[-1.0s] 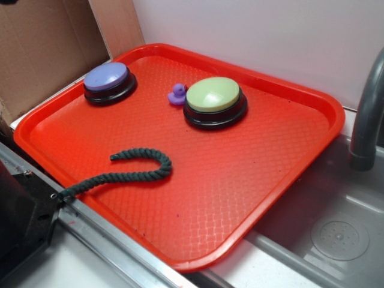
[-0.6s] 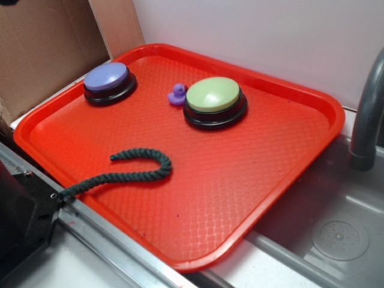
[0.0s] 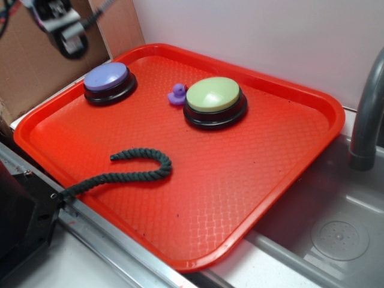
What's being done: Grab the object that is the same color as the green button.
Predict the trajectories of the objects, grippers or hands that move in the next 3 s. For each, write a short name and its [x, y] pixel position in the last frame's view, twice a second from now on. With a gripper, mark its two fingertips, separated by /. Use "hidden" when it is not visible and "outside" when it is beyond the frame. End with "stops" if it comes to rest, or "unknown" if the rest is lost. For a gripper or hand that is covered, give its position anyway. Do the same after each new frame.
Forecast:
dark green rope: [125, 172] [125, 172] [125, 172] [125, 172] [127, 170] [131, 163] [130, 159]
robot's right gripper: [62, 32]/[82, 49] [126, 75]/[134, 105] [144, 114]/[146, 144] [142, 136]/[142, 166] [144, 138]/[145, 157] [144, 138]/[145, 146] [127, 111]/[130, 118]

